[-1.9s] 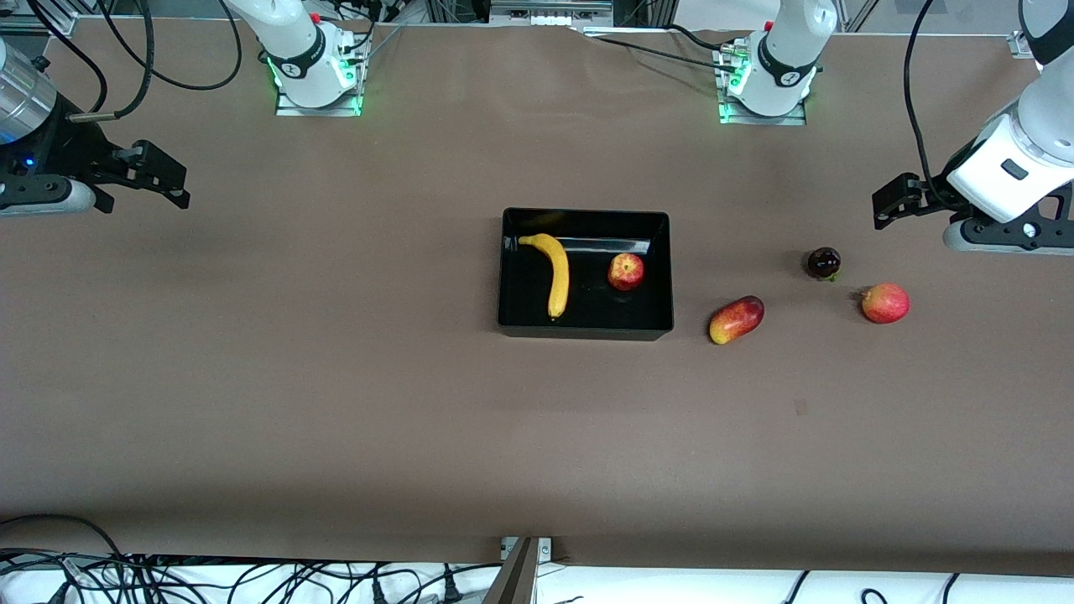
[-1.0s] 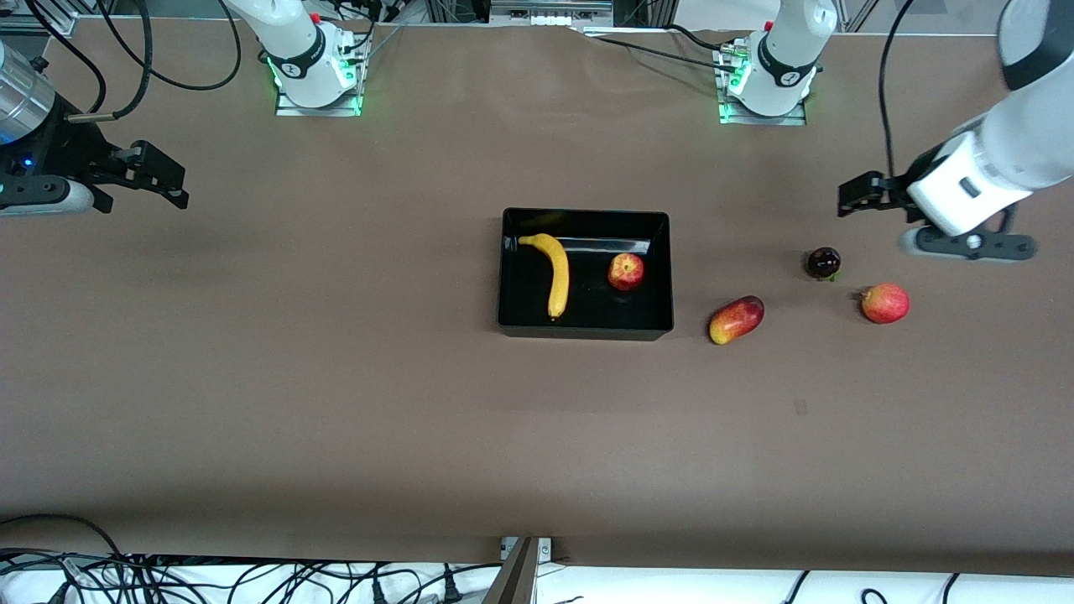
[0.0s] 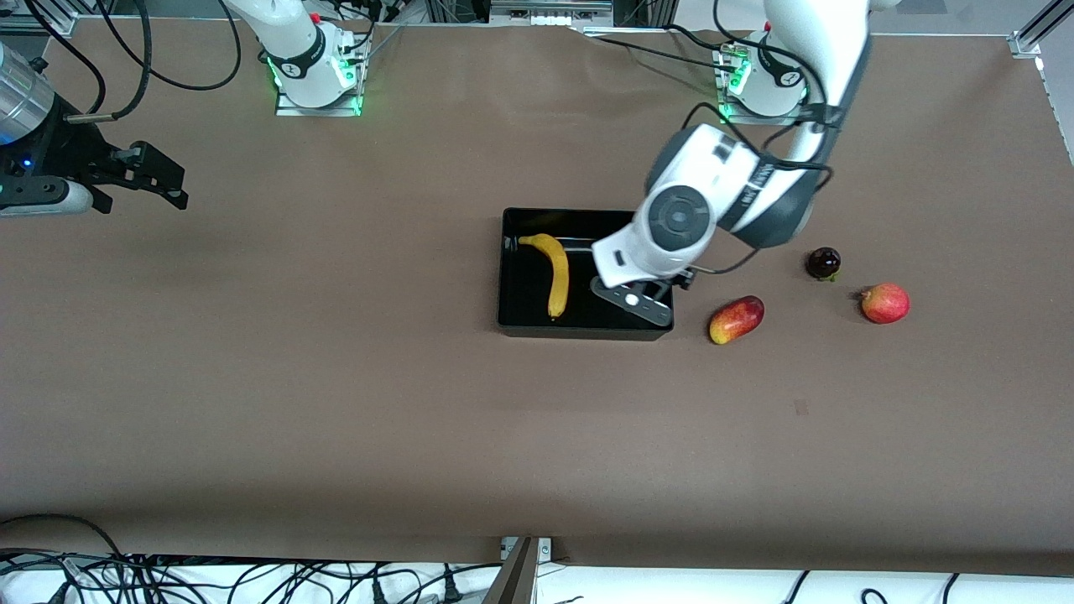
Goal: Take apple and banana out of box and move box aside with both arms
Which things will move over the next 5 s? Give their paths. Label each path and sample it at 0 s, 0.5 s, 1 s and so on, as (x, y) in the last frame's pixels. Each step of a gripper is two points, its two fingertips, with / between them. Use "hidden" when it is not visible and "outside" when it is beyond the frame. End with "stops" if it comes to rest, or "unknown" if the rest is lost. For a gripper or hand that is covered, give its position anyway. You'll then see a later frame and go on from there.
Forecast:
red-yellow apple: hidden hidden (626, 272) (626, 272) (626, 272) (627, 273) (627, 275) (634, 268) (668, 257) hidden hidden
robot's left gripper: (621, 256)/(666, 277) (618, 253)/(659, 278) (615, 268)/(654, 289) (617, 262)/(642, 297) (614, 256)/(628, 295) (613, 259)/(626, 296) (614, 265)/(623, 293) (618, 260)/(628, 290) (654, 245)/(670, 278) (763, 274)/(784, 304) (786, 291)/(804, 319)

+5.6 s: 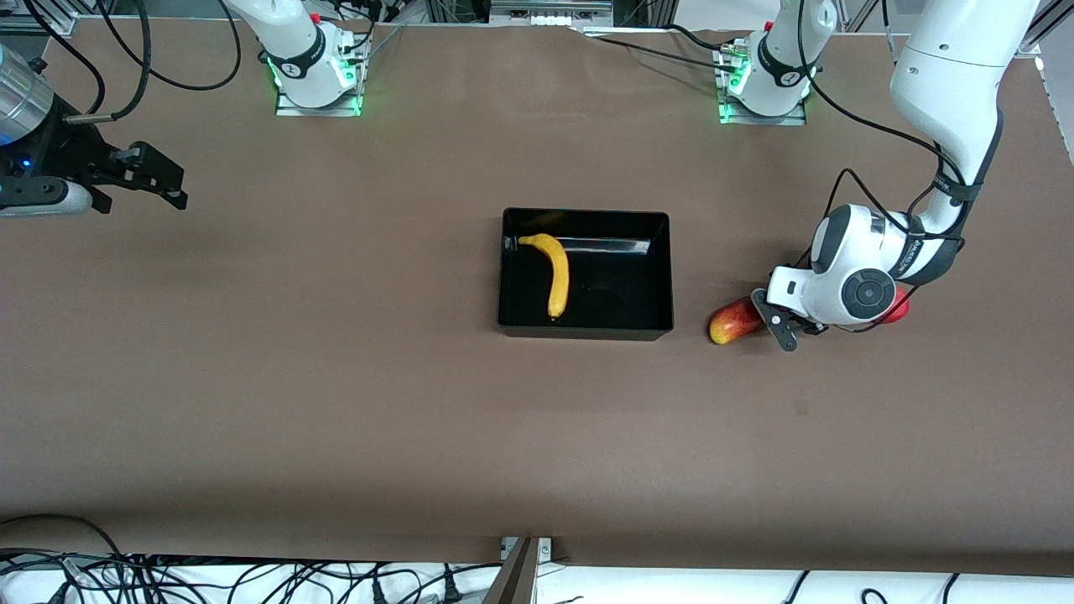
yellow banana: (554, 272) (554, 272) (554, 272) (554, 272) (554, 272) (553, 272) (548, 273) (543, 273) (560, 275) (697, 301) (813, 326)
robot's left gripper: (776, 285)/(793, 313) (784, 278)/(807, 316) (740, 249)/(774, 286) (610, 237)/(655, 256) (554, 258)/(598, 268) (529, 257)/(571, 264) (522, 265)/(559, 270) (534, 271)/(550, 273) (551, 265)/(569, 268) (695, 294)/(714, 301) (818, 326)/(835, 338)

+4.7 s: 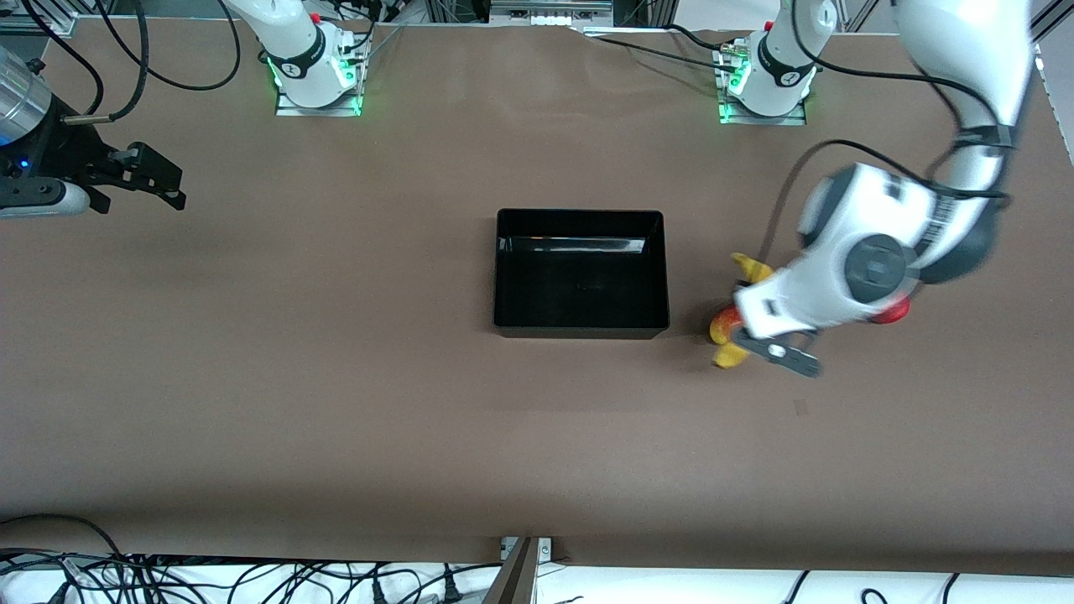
yellow banana: (752, 312) (841, 333) (848, 347) stops
robot's left gripper: (752, 310)/(770, 319) (834, 336)/(848, 349) (843, 351)/(856, 369) (841, 344)/(868, 385) (877, 266)/(922, 309) (899, 230)/(960, 257) (891, 236)/(958, 240) (908, 229)/(975, 229) (904, 226)/(972, 227) stops
robot's right gripper: (110, 207)/(179, 204) (110, 207)/(179, 204) (110, 207)/(179, 204) (110, 207)/(179, 204) (110, 207)/(179, 204) (111, 207)/(180, 204) (190, 223)/(256, 212) (374, 265)/(427, 252) (456, 281)/(502, 283) (477, 275)/(504, 278) (491, 276)/(493, 276)

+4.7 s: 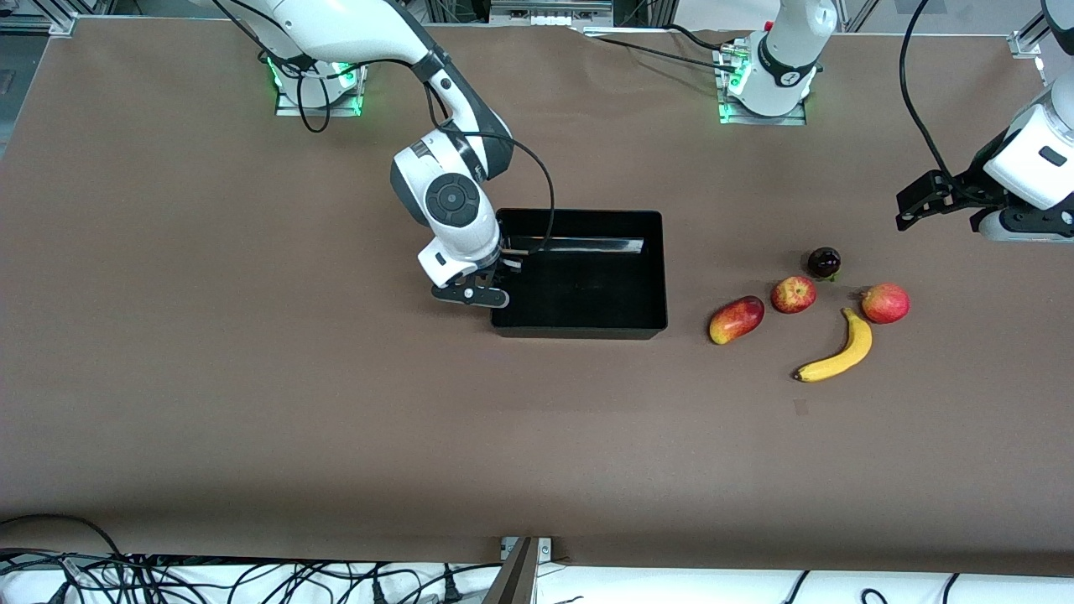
black rectangular box: (579, 273) (564, 282) (505, 284) (394, 277) (323, 274) (308, 281) (315, 291) (331, 294) stops
robot's right gripper: (483, 275)/(500, 278) (486, 276)/(489, 276) (424, 286)/(427, 286) (296, 286)/(299, 286) (224, 281)/(227, 281) (226, 293)/(228, 293) (235, 300)/(238, 300) (242, 311)/(267, 309) (199, 270)/(252, 266) (118, 197)/(179, 190) (82, 195)/(148, 189)

